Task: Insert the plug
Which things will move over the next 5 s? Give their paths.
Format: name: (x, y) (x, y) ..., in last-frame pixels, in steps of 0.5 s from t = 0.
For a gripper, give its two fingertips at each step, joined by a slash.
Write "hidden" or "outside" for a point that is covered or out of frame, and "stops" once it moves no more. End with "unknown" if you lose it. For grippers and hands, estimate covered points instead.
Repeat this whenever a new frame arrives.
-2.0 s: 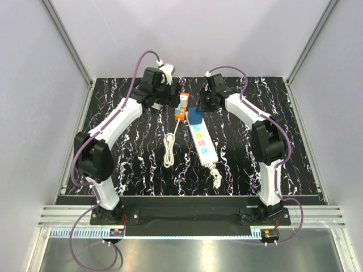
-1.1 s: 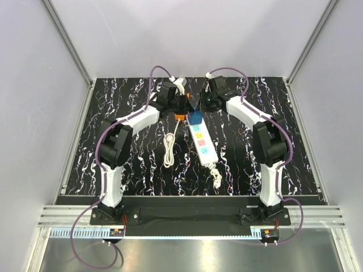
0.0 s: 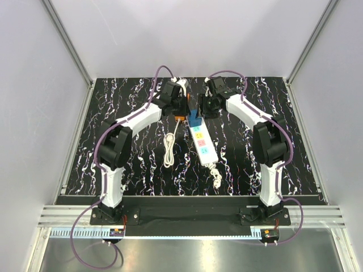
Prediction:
white cube plug adapter: (156, 102) (156, 102) (156, 102) (157, 102) (158, 103) (161, 111) (171, 108) (176, 107) (176, 107) (176, 110) (176, 116)
robot's left gripper: (190, 113)/(190, 113) (162, 99)/(180, 99) (140, 93)/(155, 94) (149, 98)/(162, 100) (152, 100)/(162, 101) (153, 110)/(164, 112) (161, 105)/(173, 108) (166, 108)/(178, 111) (167, 107)/(178, 111) (166, 109)/(181, 114) (162, 110)/(176, 115)
robot's right gripper: (196, 118)/(205, 118) (196, 119)/(210, 120) (196, 118)/(213, 119) (195, 116)/(211, 117) (196, 117)/(212, 118) (192, 111)/(207, 118) (179, 94)/(190, 104) (176, 101)/(187, 110) (177, 106)/(184, 111) (178, 111)/(184, 116) (182, 118)/(187, 118)

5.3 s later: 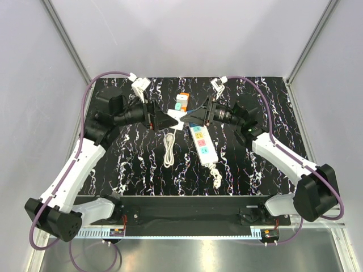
white cube plug adapter: (176, 120) (177, 122) (182, 128) (194, 139) (205, 145) stops
robot's left gripper: (168, 115)/(178, 121) (175, 118)/(179, 121) (170, 122)/(177, 127) (194, 131)/(200, 142) (203, 139)/(206, 150) (203, 139)/(207, 150) (203, 139)/(206, 150) (203, 142)/(207, 153) (205, 140)/(208, 151) (204, 140)/(208, 151) (202, 140)/(205, 151)
robot's right gripper: (182, 120)/(184, 119) (184, 122)/(183, 120) (202, 121)/(208, 122) (229, 125)/(244, 132) (257, 106)/(275, 116) (264, 106)/(281, 115) stops

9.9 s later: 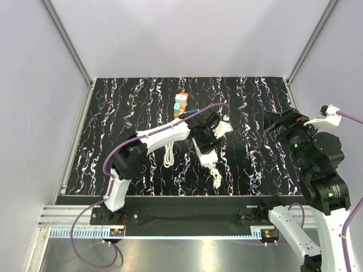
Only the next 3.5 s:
robot's left gripper: (204, 143)/(208, 153) (204, 143)/(209, 153) (196, 142)/(206, 156) (173, 126)/(188, 138) (157, 119)/(174, 127) (153, 123)/(170, 130) (155, 116)/(171, 126) (144, 109)/(160, 123)
robot's right gripper: (263, 110)/(282, 118) (261, 111)/(279, 119) (257, 113)/(275, 121) (241, 129)/(241, 130) (213, 140)/(213, 140) (208, 144)/(209, 145) (215, 125)/(230, 129) (224, 127)/(239, 129)

